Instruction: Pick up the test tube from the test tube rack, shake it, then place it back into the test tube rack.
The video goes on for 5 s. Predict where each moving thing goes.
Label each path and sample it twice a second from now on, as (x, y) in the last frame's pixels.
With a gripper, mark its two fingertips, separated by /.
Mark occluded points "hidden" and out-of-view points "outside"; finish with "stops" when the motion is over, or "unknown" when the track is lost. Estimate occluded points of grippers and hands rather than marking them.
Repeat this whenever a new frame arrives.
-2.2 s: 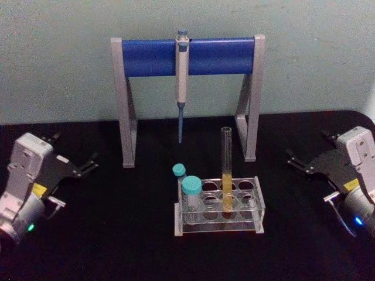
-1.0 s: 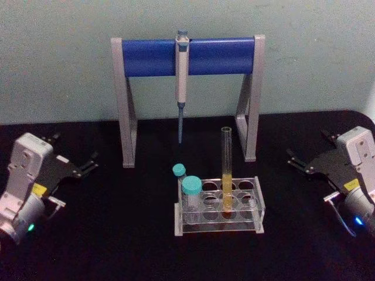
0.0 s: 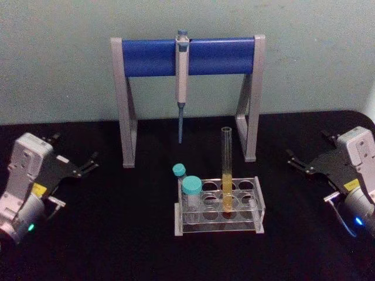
glass test tube with yellow liquid: (227, 173) (227, 173) (227, 173) (227, 173) (227, 173) (227, 173) (227, 173) (228, 171) (228, 168) (231, 161) (238, 143)
robot's right gripper: (291, 150)/(324, 132) (284, 162)/(317, 144) (251, 181)/(282, 163) (222, 171)/(250, 151) (210, 167)/(237, 148) (210, 167)/(236, 147) (214, 163)/(231, 150) (221, 159)/(227, 154) (221, 159)/(227, 154) (224, 157)/(230, 152) (231, 132)/(238, 126)

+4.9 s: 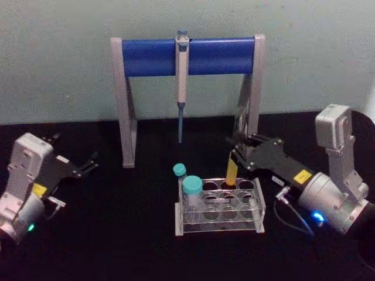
glass test tube with yellow liquid: (237, 146) (238, 131) (252, 128) (254, 151) (234, 141) (237, 137) (253, 137) (245, 146) (233, 149) (241, 132) (248, 131)
robot's right gripper: (230, 138)/(237, 132) (232, 122)/(239, 116) (246, 119)/(254, 113) (247, 142)/(254, 136) (220, 142)/(227, 136) (232, 118)/(240, 113) (249, 120)/(257, 115) (244, 144)/(252, 138) (218, 137)/(226, 131) (236, 119)/(244, 114) (238, 118)/(246, 114)

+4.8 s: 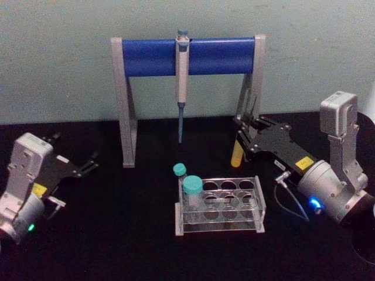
glass test tube with yellow liquid: (243, 128) (253, 135) (260, 144) (236, 154) (235, 138) (243, 130) (246, 128) (244, 129) (242, 132) (240, 140) (237, 148)
robot's right gripper: (238, 119)/(246, 114) (241, 118)/(249, 113) (255, 134)/(263, 129) (229, 149)/(236, 143) (224, 127)/(232, 122) (240, 120)/(248, 115) (240, 119)/(248, 114) (238, 120)/(246, 115) (237, 123)/(244, 118) (233, 133)/(240, 128) (232, 139)/(240, 134)

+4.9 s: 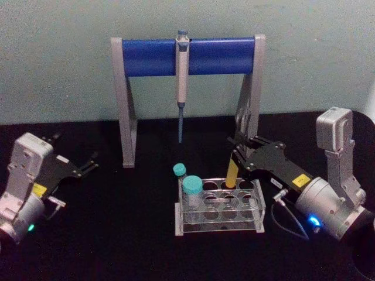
glass test tube with yellow liquid: (237, 148) (236, 152) (234, 161) (233, 168) (233, 172) (230, 173) (226, 173) stops
robot's right gripper: (232, 138)/(240, 133) (230, 142)/(238, 137) (228, 150)/(236, 146) (227, 158)/(234, 154) (227, 163)/(234, 158) (227, 164)/(234, 159) (221, 167)/(238, 156) (216, 171)/(245, 153) (223, 172)/(253, 154) (272, 166)/(307, 154) (281, 185)/(316, 176)

